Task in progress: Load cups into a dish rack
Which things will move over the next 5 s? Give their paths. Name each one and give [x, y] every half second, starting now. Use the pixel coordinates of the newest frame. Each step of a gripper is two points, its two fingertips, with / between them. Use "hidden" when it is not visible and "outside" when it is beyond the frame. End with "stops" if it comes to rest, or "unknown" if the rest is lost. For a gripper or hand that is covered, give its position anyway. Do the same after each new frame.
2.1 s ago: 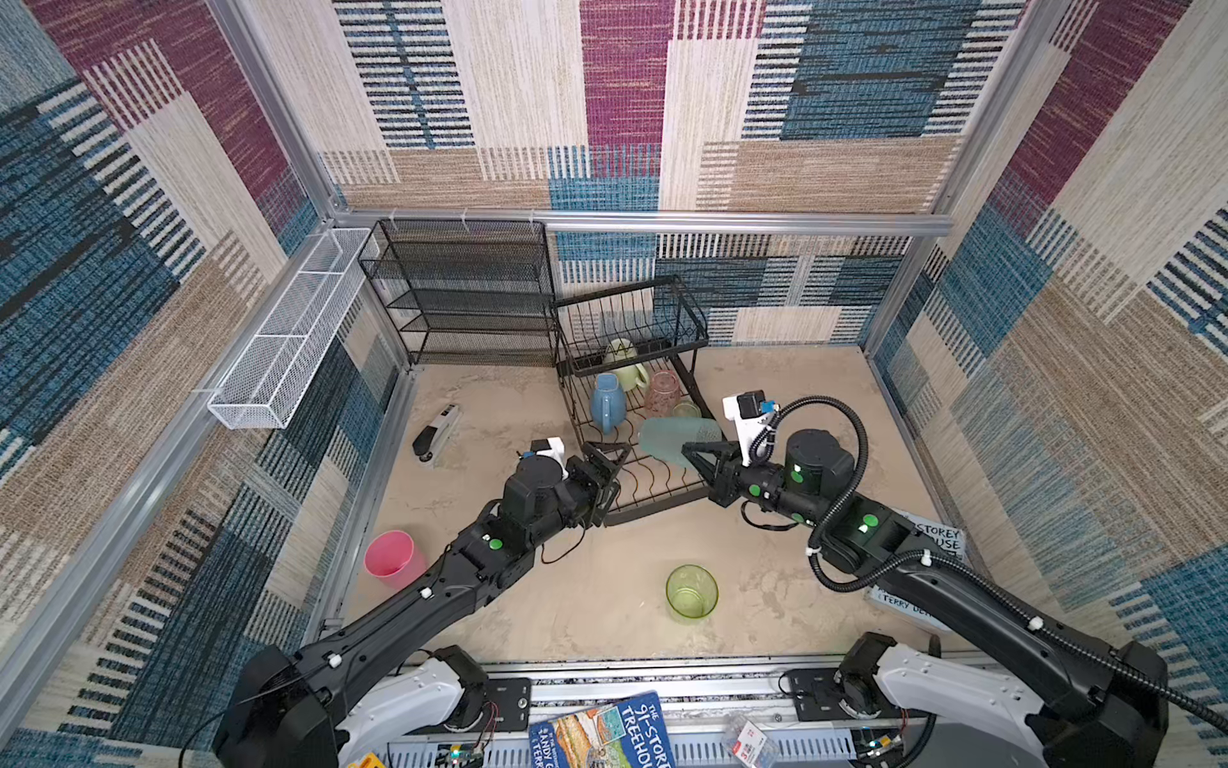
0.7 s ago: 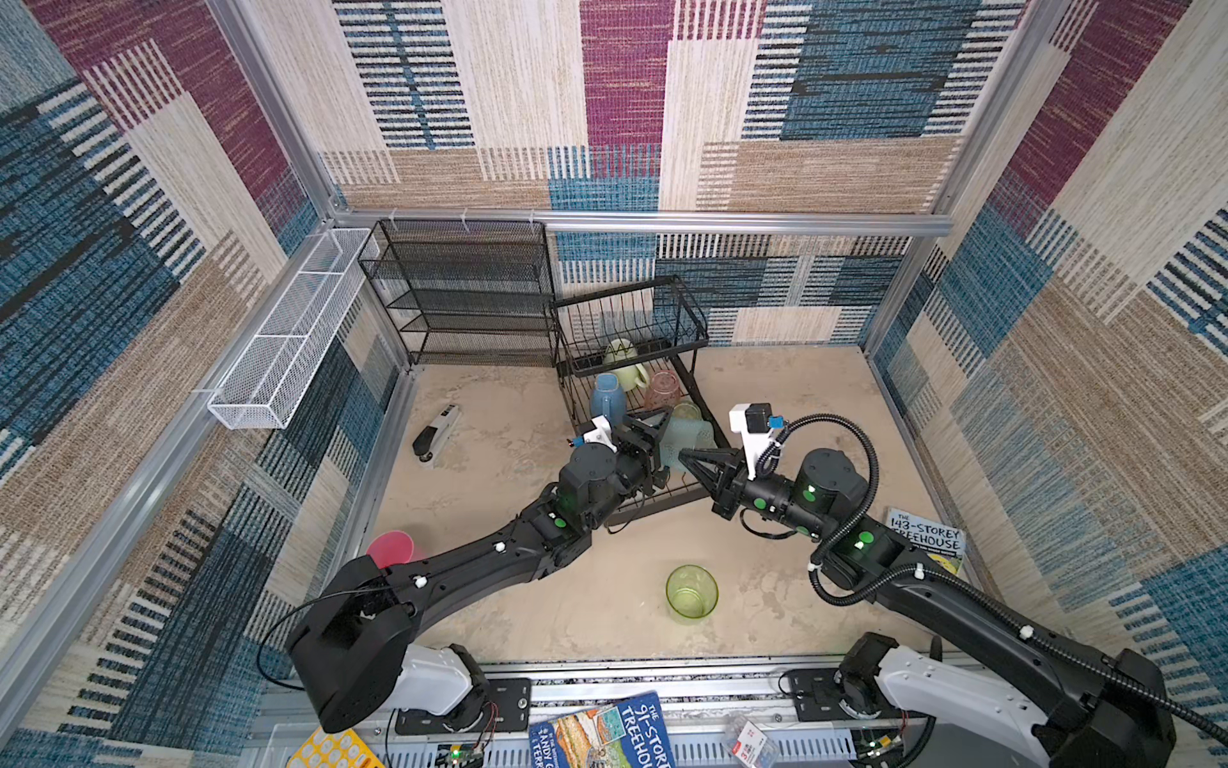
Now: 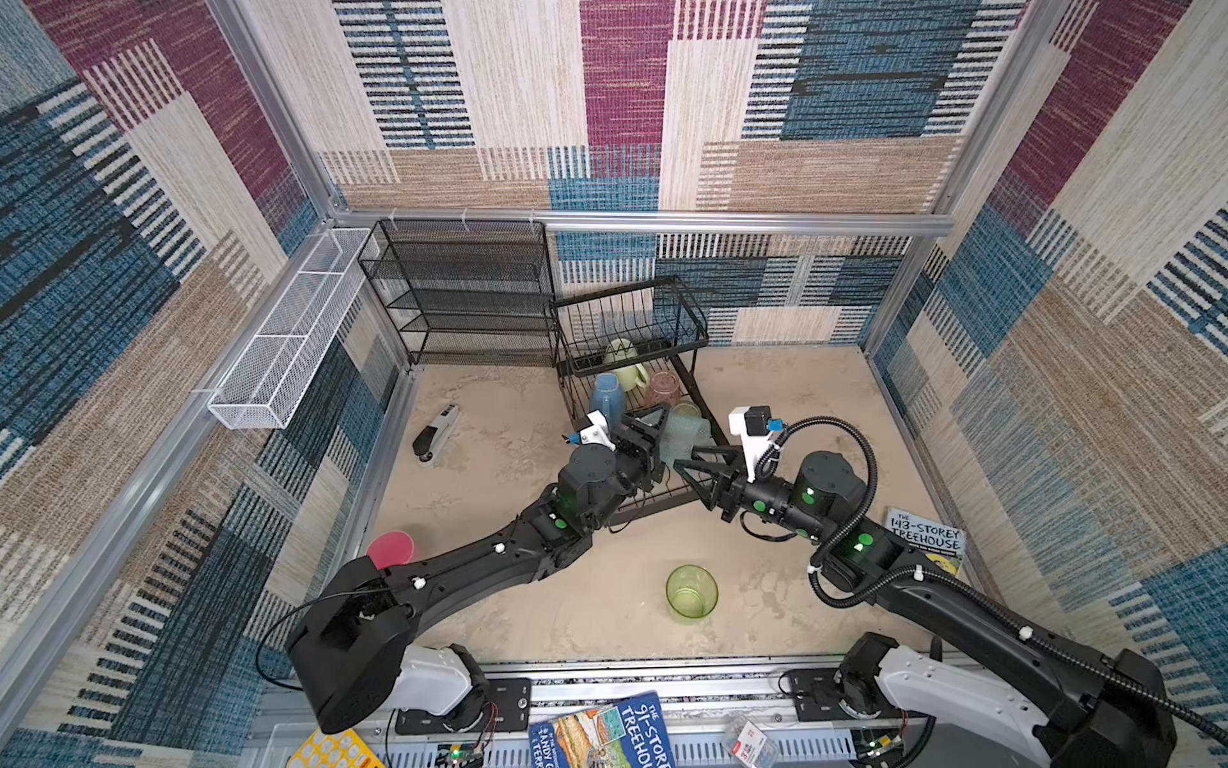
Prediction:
teal translucent cup: [679, 438] [666, 444] [637, 428] [634, 443] hidden hidden hidden hidden [629, 447] stops
robot's left gripper: [668, 436]/[668, 405] [642, 435]/[658, 411] [632, 425]/[668, 418] [628, 431]/[665, 437] [618, 432]/[654, 438] [612, 431]/[646, 434] [608, 425]/[643, 426] [606, 425]/[644, 426] [606, 426]/[650, 429] [614, 426]/[660, 433] [584, 448]/[633, 455]
robot's right gripper: [675, 464]/[687, 451] [689, 461]/[707, 451] [723, 443]/[745, 442] [729, 447]/[751, 447] [728, 448]/[750, 447] [726, 449]/[748, 448] [724, 449]/[747, 447] [724, 449]/[748, 447] [725, 446]/[751, 444] [728, 438]/[757, 438] [710, 446]/[742, 448]

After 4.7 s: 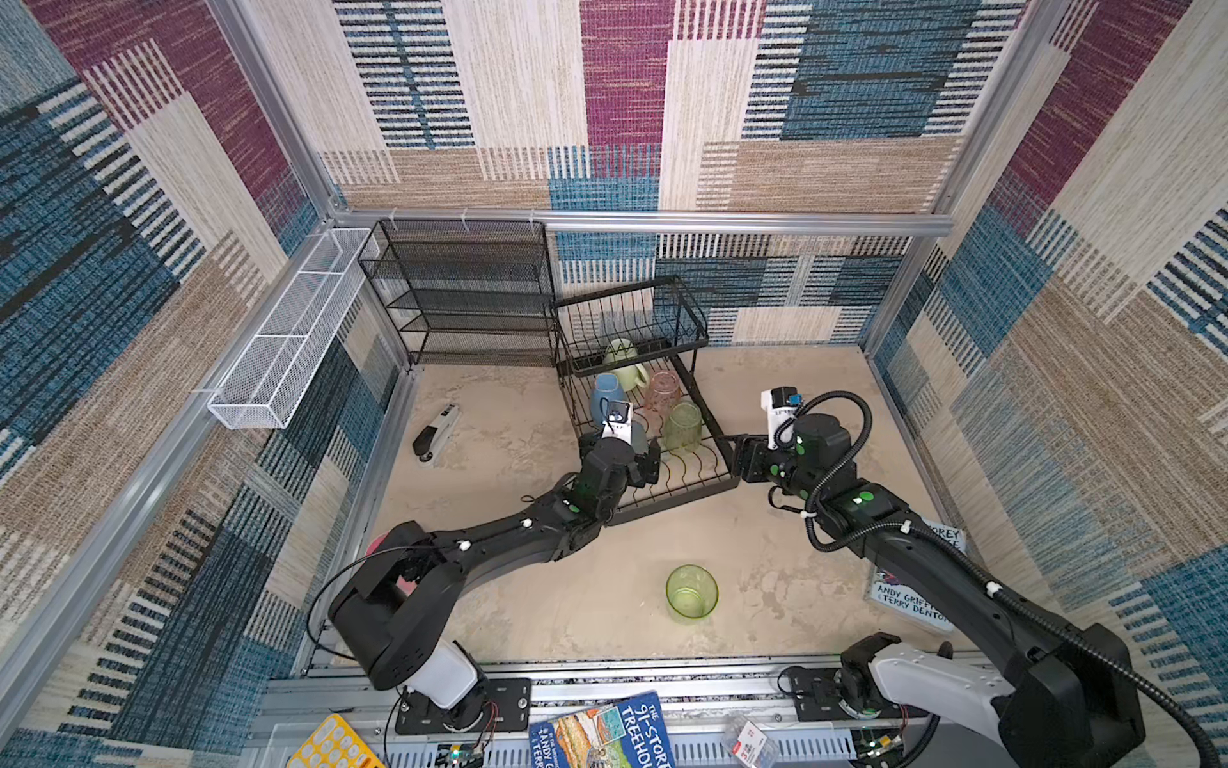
teal translucent cup: [629, 447] [629, 447] [637, 450] [650, 455] [666, 461] stops
black two-tier dish rack: [641, 399] [641, 399] [647, 402] [657, 405] [670, 409] stops
blue cup: [606, 401] [606, 401] [612, 404] [619, 410] [629, 419] stops
small olive green cup: [683, 424] [683, 424] [688, 426] [698, 428] [712, 430] stops
robot's left gripper: [607, 432]/[654, 439] [566, 465]/[616, 470] [550, 490]/[600, 494] [552, 488]/[602, 494] [553, 512]/[602, 514] [550, 536]/[598, 537] [546, 554]/[593, 553] [547, 553]/[593, 553] [550, 553]/[596, 553] [560, 550]/[605, 548] [568, 543]/[607, 528]
robot's right gripper: [716, 440]/[747, 440] [712, 454]/[744, 458] [728, 466]/[760, 475] [774, 467]/[805, 485] [742, 450]/[778, 460] [691, 504]/[727, 501] [673, 574]/[705, 563] [655, 619]/[681, 609] [662, 617]/[673, 613] [658, 578]/[661, 577] [654, 531]/[656, 530]

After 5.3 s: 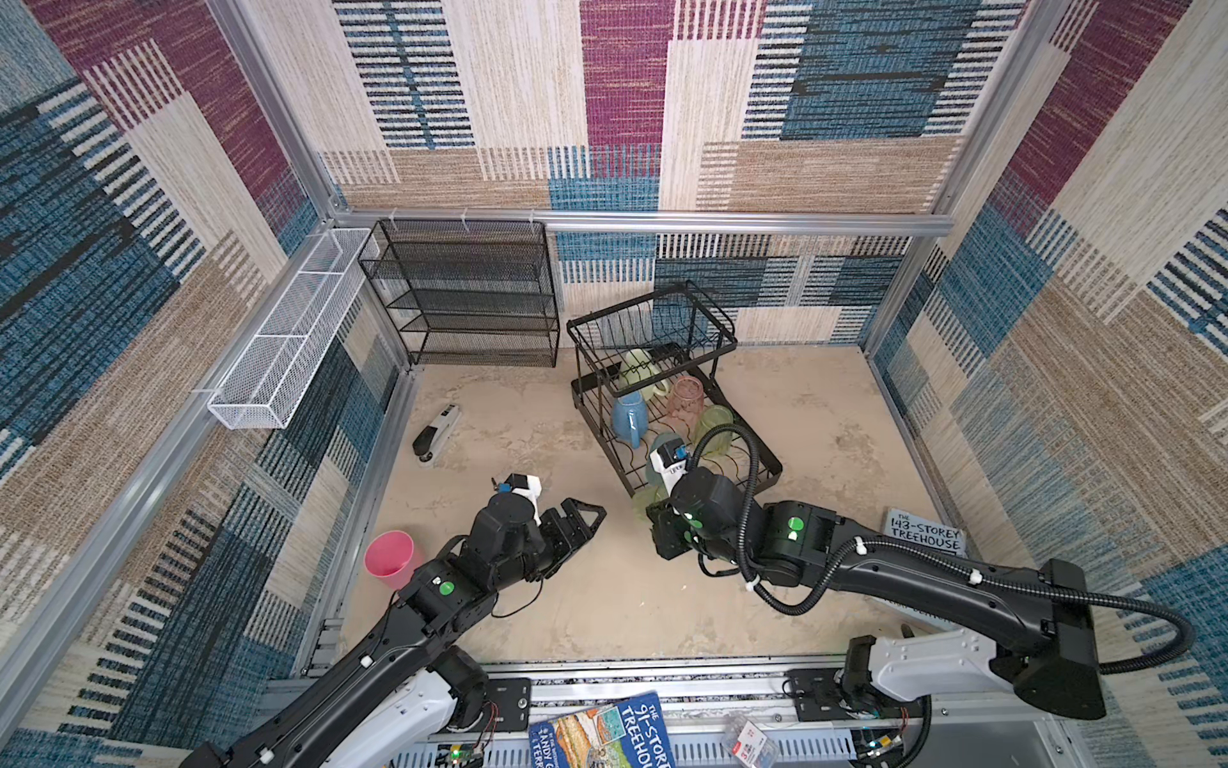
large green translucent cup: [660, 505] [649, 474] [643, 461] [645, 450] [647, 446] [644, 439] [631, 410] [645, 346] [654, 327] [662, 314] [665, 319]
robot's left gripper: [576, 538]/[603, 511] [589, 517]/[597, 480] [612, 482]/[608, 443] [626, 457]/[618, 417] [635, 447]/[627, 412] [629, 437]/[624, 406] [608, 396]/[614, 368] [615, 318]/[645, 302] [640, 288]/[676, 289] [654, 283]/[687, 293] [654, 284]/[686, 292]
robot's right gripper: [648, 511]/[650, 510] [641, 485]/[643, 484] [638, 473]/[640, 472] [639, 465]/[641, 463] [639, 461]/[641, 460] [638, 455]/[642, 452] [647, 446]/[676, 433] [686, 442]/[718, 433] [687, 456]/[723, 441] stops

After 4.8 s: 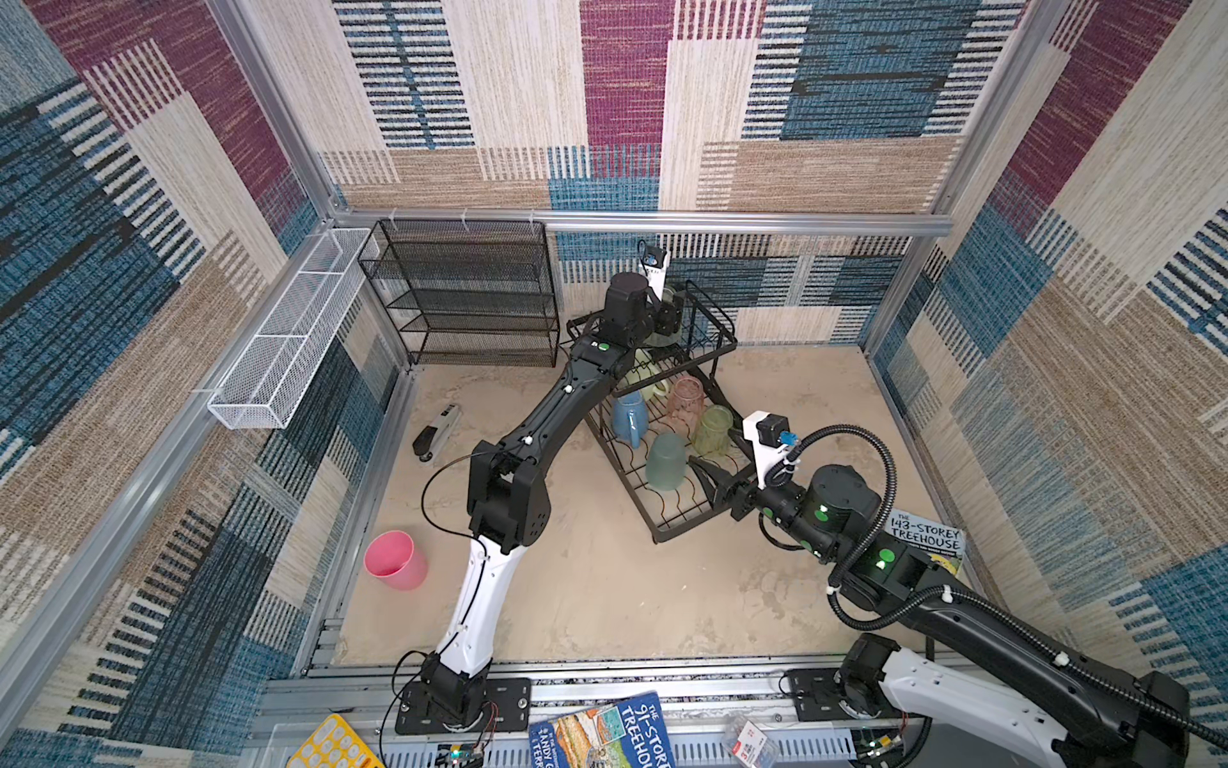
robot's left gripper: [652, 283]/[684, 293] [658, 288]/[689, 297] [660, 290]/[691, 299] [655, 284]/[687, 295] [654, 286]/[686, 296] [654, 275]/[690, 288] [632, 267]/[673, 279] [554, 332]/[600, 340] [468, 439]/[514, 435] [431, 525]/[472, 506] [412, 528]/[446, 502]
robot's right gripper: [690, 458]/[728, 433] [686, 461]/[724, 435] [686, 462]/[726, 434] [687, 461]/[728, 432] [685, 461]/[727, 433] [686, 461]/[728, 432] [684, 452]/[727, 424] [673, 455]/[715, 426] [641, 491]/[678, 454] [636, 500]/[671, 462] [611, 535]/[641, 488]

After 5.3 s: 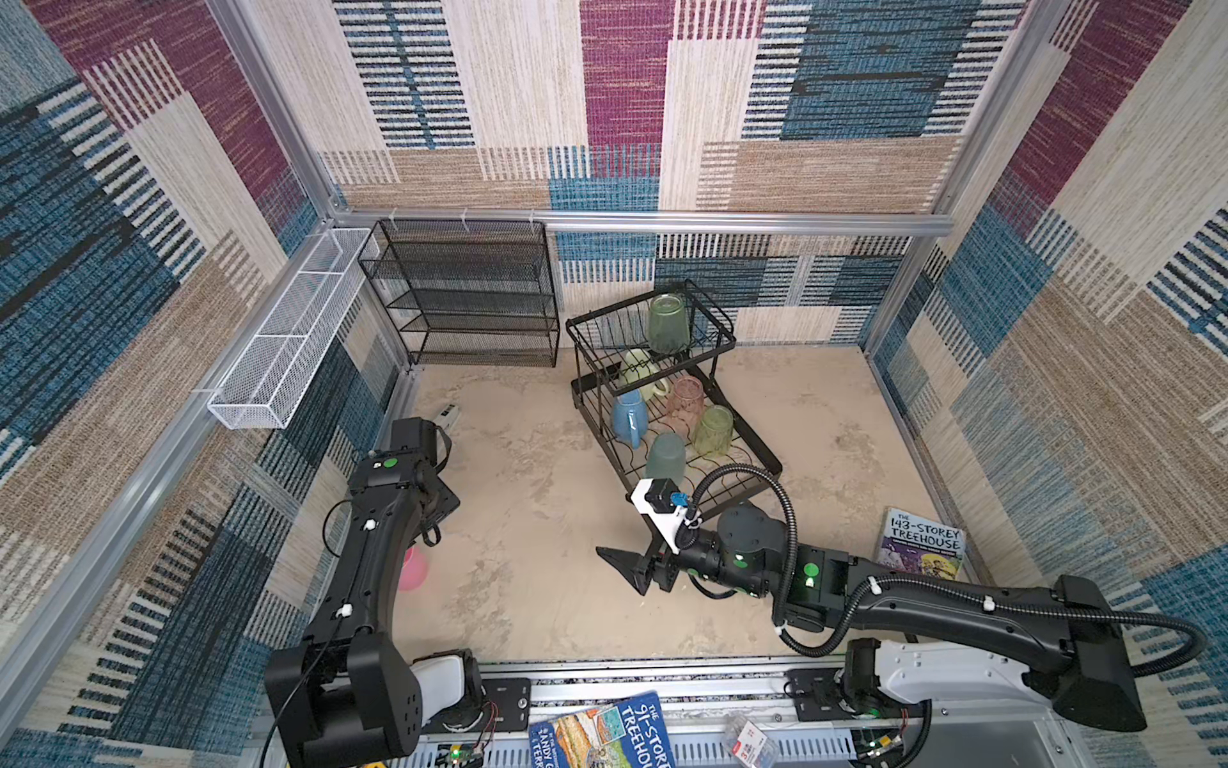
bright pink cup: [395, 559] [395, 559] [395, 559] [395, 557] [393, 555] [430, 528] [487, 482] [528, 414] [572, 357] [610, 339] [626, 337]
robot's left gripper: [408, 534]/[437, 510] [394, 541]/[422, 518] [404, 538]/[417, 527] [403, 539]/[411, 532] [405, 534]/[406, 532] [440, 510]/[442, 508] [491, 467]/[493, 465] [519, 403]/[520, 402] [551, 346]/[551, 344] [594, 338]/[594, 337] [611, 335]/[611, 333]
robot's right gripper: [598, 548]/[626, 499] [599, 551]/[628, 501] [602, 556]/[630, 507] [606, 556]/[635, 508] [609, 552]/[639, 504] [598, 528]/[635, 490] [605, 458]/[646, 443] [642, 381]/[674, 389] [663, 323]/[676, 348] [645, 311]/[655, 337] [640, 312]/[647, 335]

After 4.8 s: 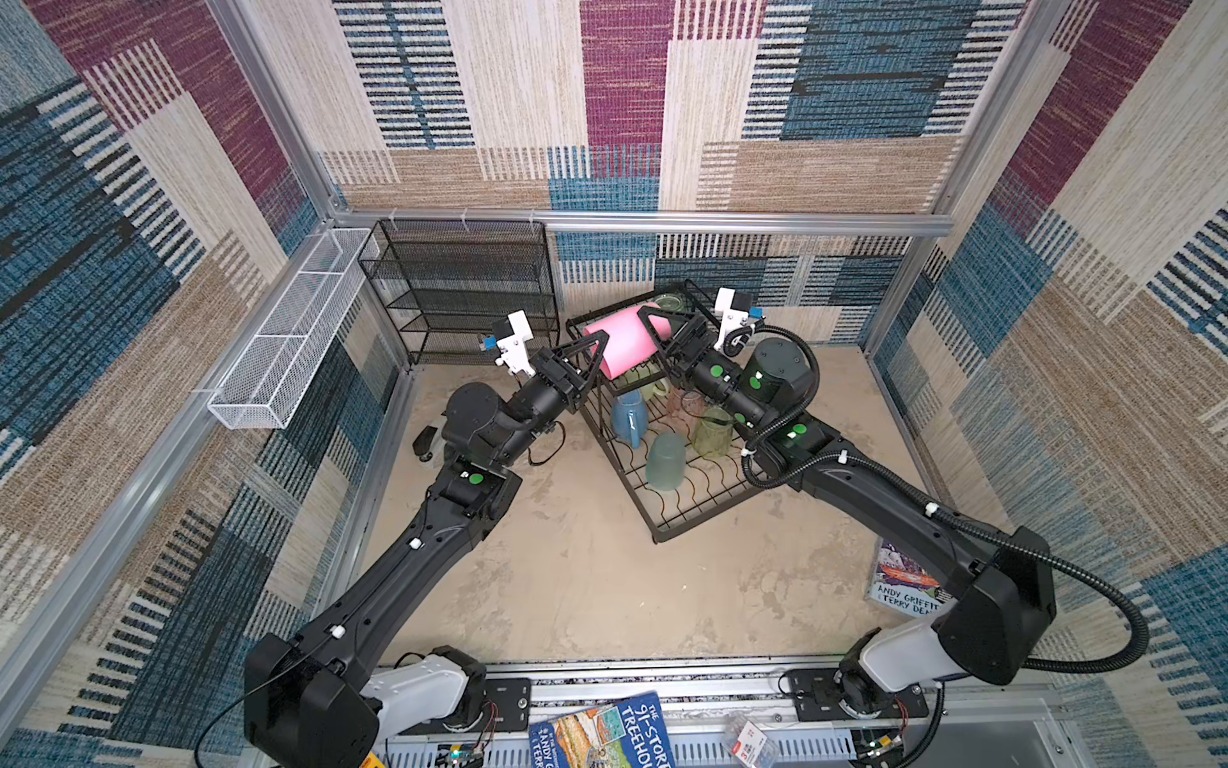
bright pink cup: [624, 338] [628, 336] [635, 326] [635, 307] [625, 303] [619, 314] [619, 326] [618, 339] stops
robot's left gripper: [606, 336]/[606, 334] [614, 333]/[614, 332] [615, 351]/[620, 339] [570, 359]/[595, 336] [520, 390]/[569, 382] [493, 400]/[546, 396] [479, 398]/[531, 392] [475, 400]/[526, 393] [470, 401]/[522, 392] [476, 405]/[527, 397] [461, 425]/[515, 416]
robot's right gripper: [641, 311]/[650, 336] [644, 310]/[648, 328] [642, 311]/[657, 324] [631, 285]/[660, 289] [607, 291]/[641, 284] [599, 311]/[632, 302] [600, 327]/[632, 317] [596, 324]/[641, 310] [592, 309]/[643, 293] [676, 295]/[735, 284] [814, 387]/[870, 401]

